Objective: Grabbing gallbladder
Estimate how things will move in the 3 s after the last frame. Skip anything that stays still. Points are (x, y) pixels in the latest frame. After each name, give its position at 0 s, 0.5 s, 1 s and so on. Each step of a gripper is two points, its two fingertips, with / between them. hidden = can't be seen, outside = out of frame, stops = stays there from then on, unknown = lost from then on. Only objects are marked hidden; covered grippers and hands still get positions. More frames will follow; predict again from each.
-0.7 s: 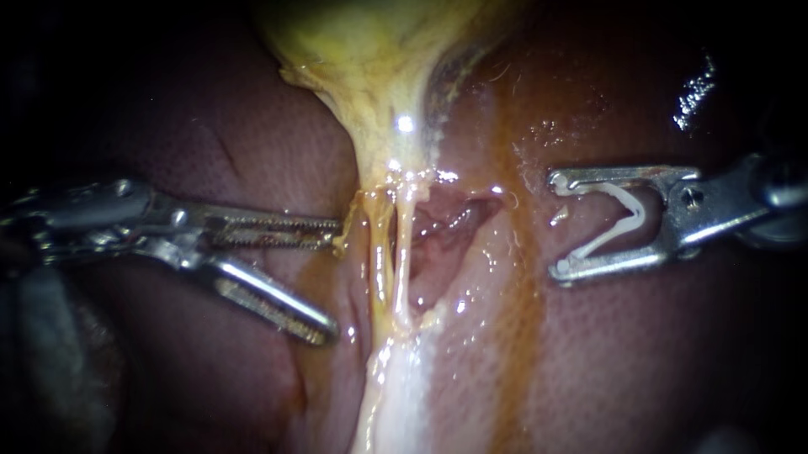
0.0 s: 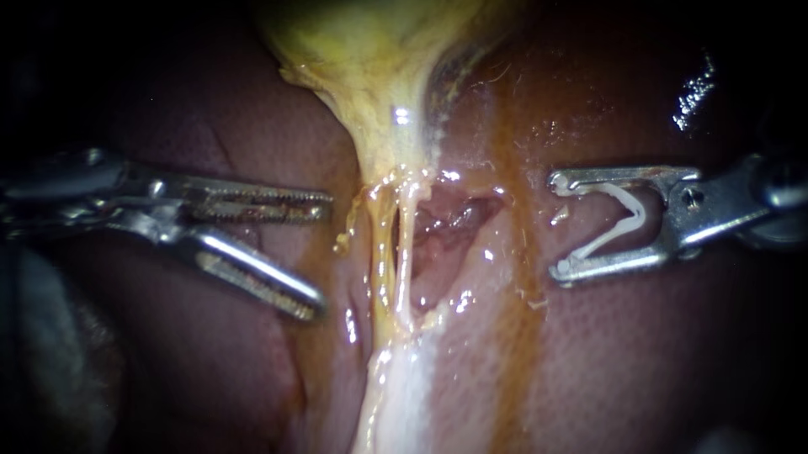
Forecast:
left gripper: (332, 207)/(319, 310) (361, 189)/(360, 275) (369, 191)/(366, 247) (376, 194)/(372, 220) (360, 175)/(354, 195) (338, 152)/(330, 172) (324, 137)/(316, 158)

